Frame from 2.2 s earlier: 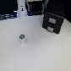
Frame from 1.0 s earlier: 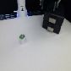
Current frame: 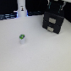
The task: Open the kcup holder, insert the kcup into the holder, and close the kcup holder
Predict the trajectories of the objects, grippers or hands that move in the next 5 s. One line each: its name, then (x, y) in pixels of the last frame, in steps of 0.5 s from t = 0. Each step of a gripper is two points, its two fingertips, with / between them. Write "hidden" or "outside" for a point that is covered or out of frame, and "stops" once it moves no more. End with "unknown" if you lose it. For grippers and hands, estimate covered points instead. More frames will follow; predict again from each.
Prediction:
black k-cup drawer with gray handle: (54, 16) (54, 16) (54, 16) (54, 16) (54, 16) (54, 17) (53, 18) (53, 21) (52, 24) (51, 26) (51, 26)
robot gripper: (49, 9)/(59, 12) (49, 13)/(58, 16) (49, 17)/(58, 20) (48, 21)/(57, 24) (49, 21)/(56, 24) (49, 21)/(56, 24) (48, 24)/(55, 26) (47, 27)/(54, 30) (46, 31)/(54, 34) (44, 33)/(53, 37) (44, 33)/(54, 37)

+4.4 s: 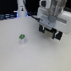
robot gripper: (44, 33)/(53, 37) (44, 33)/(54, 37) (43, 31)/(53, 37) (40, 27)/(49, 36) (37, 27)/(44, 36) (34, 27)/(38, 36) (31, 27)/(31, 35) (25, 28)/(26, 37) (22, 31)/(20, 41) (21, 35)/(19, 45) (21, 36)/(20, 45)

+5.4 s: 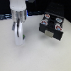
white k-cup with green lid: (23, 39) (24, 39) (27, 32) (33, 21) (38, 15) (43, 12) (45, 12) (47, 12) (49, 13) (52, 15) (53, 16)
robot gripper: (22, 38)/(22, 42) (24, 37)/(24, 41) (26, 29)/(27, 33) (32, 17)/(33, 22) (36, 11)/(40, 14) (41, 9)/(45, 12) (43, 9)/(47, 12) (45, 9)/(49, 12) (47, 10)/(52, 12) (49, 12)/(55, 14) (50, 13)/(56, 15)

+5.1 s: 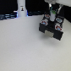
white k-cup with green lid: (53, 16) (54, 17) (54, 18) (53, 19) (53, 19) (52, 20) (52, 22) (51, 23) stops
robot gripper: (51, 13)/(56, 15) (52, 14)/(57, 16) (51, 15)/(57, 17) (51, 16)/(57, 18) (51, 16)/(56, 18) (50, 17)/(56, 19) (49, 18)/(57, 21) (49, 20)/(58, 23) (49, 17)/(59, 20) (46, 18)/(58, 21) (44, 22)/(55, 26)

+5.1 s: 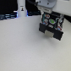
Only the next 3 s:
black k-cup drawer with gray handle: (51, 26) (51, 26) (52, 26) (52, 25) (52, 24) (53, 21) (53, 19)
robot gripper: (43, 23)/(55, 27) (43, 29)/(55, 34) (43, 33)/(55, 37) (45, 33)/(56, 36) (46, 33)/(56, 34) (48, 31)/(57, 31) (49, 28)/(58, 28)

